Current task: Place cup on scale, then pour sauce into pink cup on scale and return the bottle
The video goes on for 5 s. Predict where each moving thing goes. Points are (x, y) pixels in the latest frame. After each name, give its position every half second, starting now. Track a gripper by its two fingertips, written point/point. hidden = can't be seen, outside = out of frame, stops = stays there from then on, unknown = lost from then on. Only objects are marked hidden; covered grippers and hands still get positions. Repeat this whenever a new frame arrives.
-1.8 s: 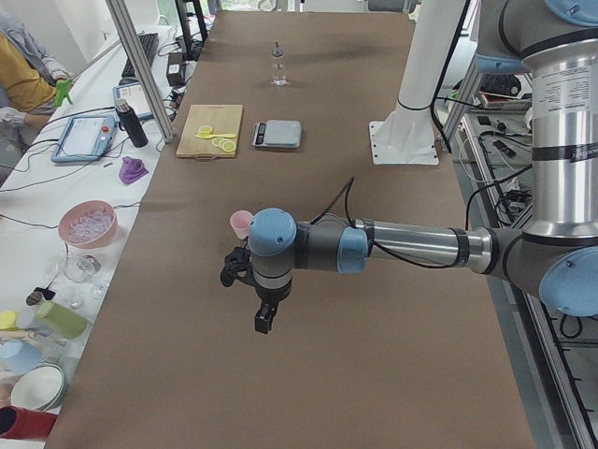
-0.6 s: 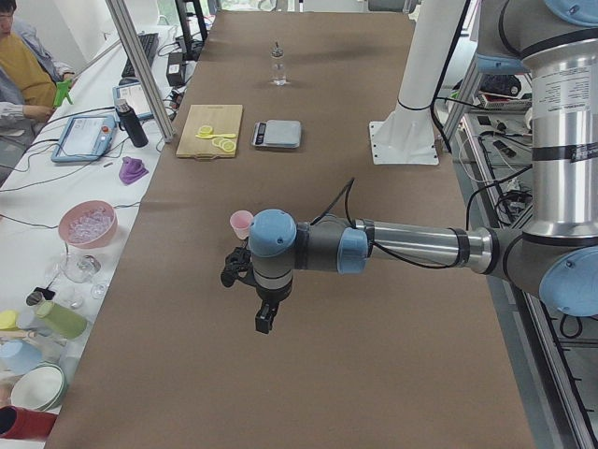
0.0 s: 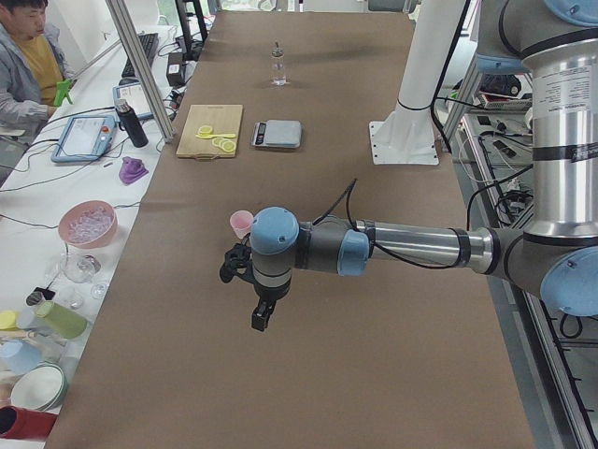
robot's left gripper: (263, 325)/(278, 293) (263, 325)/(278, 294) (263, 326)/(278, 294) (264, 326)/(278, 295) (257, 313)/(270, 282) (246, 267)/(253, 240) (235, 240)/(239, 216) (230, 238)/(234, 218) (237, 239)/(240, 221) (238, 241)/(241, 227) (239, 230)/(240, 230)
robot's right gripper: (301, 4)/outside (301, 4)/outside (301, 5)/outside (299, 5)/(297, 0) (297, 10)/(294, 5) (297, 13)/(294, 7) stops

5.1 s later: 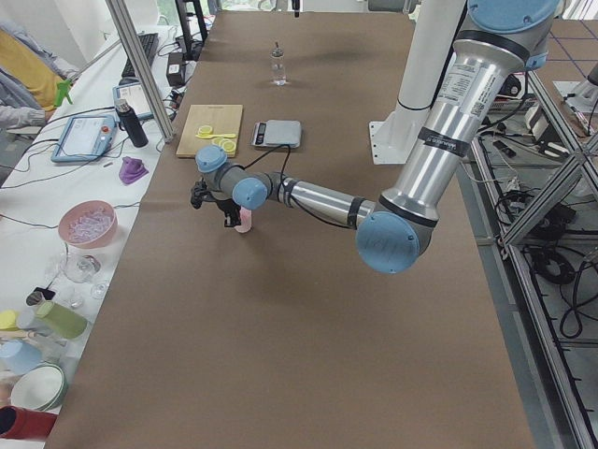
pink cup: (241, 219) (252, 179) (262, 139) (269, 120) (273, 121) (277, 122) stops
robot's left gripper: (239, 224)/(239, 223) (242, 166)/(242, 165) (261, 127)/(261, 127) (274, 123)/(274, 122) (278, 125)/(278, 125) (278, 125)/(278, 125) (279, 126)/(279, 116) (278, 131)/(278, 113) (269, 148)/(270, 129) (263, 155)/(264, 136) (260, 155)/(261, 136)
robot's right gripper: (297, 17)/(295, 10) (297, 17)/(294, 10) (297, 17)/(294, 10) (298, 18)/(295, 11) (298, 18)/(295, 12) (298, 18)/(295, 12) (298, 19)/(295, 12) (298, 18)/(294, 13) (302, 19)/(295, 15) (299, 20)/(292, 16) (296, 25)/(289, 21)

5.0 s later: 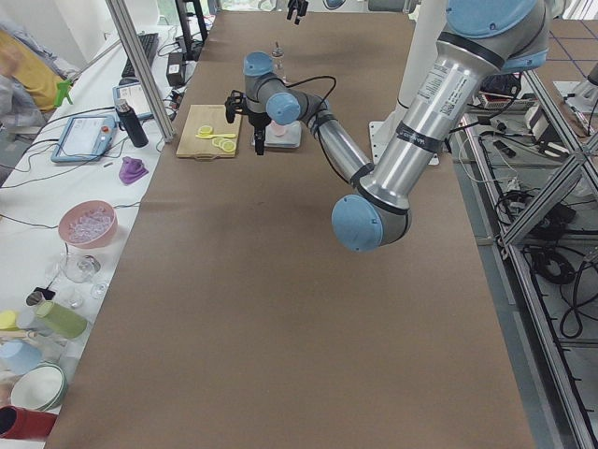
robot's right gripper: (296, 24)/(289, 20) (297, 34)/(290, 29) (294, 39)/(287, 34) (293, 49)/(287, 41) (292, 53)/(285, 46) (289, 58)/(281, 51) (285, 60)/(277, 54) (283, 64)/(274, 58) (280, 67)/(272, 61) (282, 70)/(273, 63) (281, 72)/(272, 66)

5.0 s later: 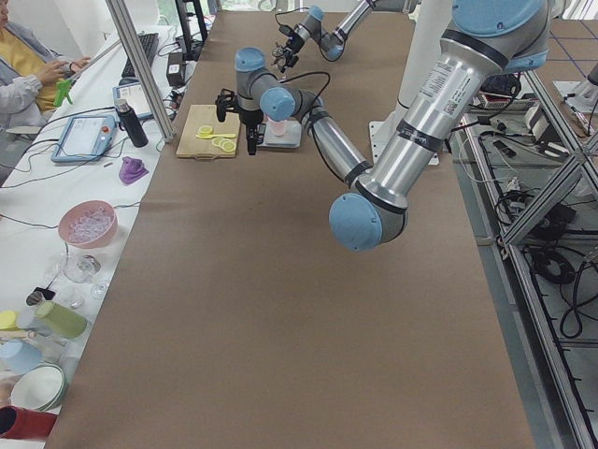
clear glass sauce bottle: (278, 66) (278, 66) (278, 65) (278, 66) (279, 69) (280, 71) (281, 75) (282, 78) (282, 80) (281, 83) (279, 87)
robot's left gripper: (252, 155)/(252, 136) (251, 154)/(252, 135) (251, 153)/(251, 134) (251, 154)/(251, 134) (251, 154)/(251, 135) (250, 155)/(250, 136) (248, 157)/(248, 138) (238, 164)/(240, 145) (232, 178)/(237, 158) (228, 190)/(236, 169) (230, 198)/(239, 177)
robot's right gripper: (281, 72)/(272, 66) (277, 72)/(271, 68) (276, 72)/(270, 67) (276, 75)/(269, 70) (270, 78)/(264, 73) (272, 85)/(266, 77) (279, 88)/(273, 78) (279, 91)/(273, 79) (281, 91)/(275, 78) (281, 92)/(275, 79) (279, 96)/(272, 83)

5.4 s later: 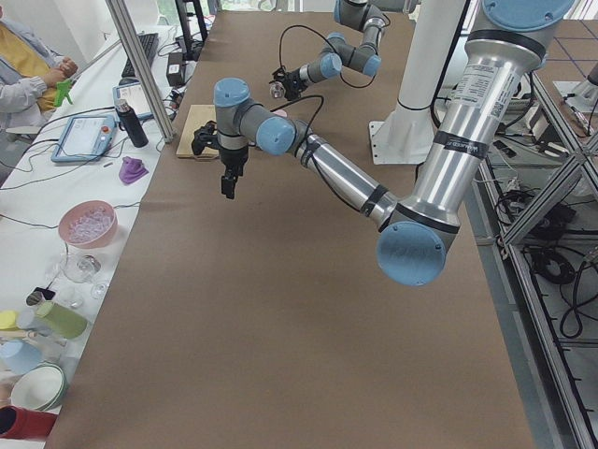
clear glass sauce bottle: (278, 90) (277, 90) (274, 90) (272, 91) (271, 91) (272, 89) (274, 85) (276, 82) (276, 74) (276, 63) (278, 52)
robot's right gripper: (277, 95)/(270, 82) (277, 93)/(269, 81) (276, 94)/(267, 83) (274, 92)/(265, 82) (272, 88)/(263, 80) (271, 88)/(262, 79) (271, 93)/(263, 82) (274, 91)/(266, 78) (275, 83)/(268, 70) (272, 72)/(267, 61) (276, 61)/(272, 52)

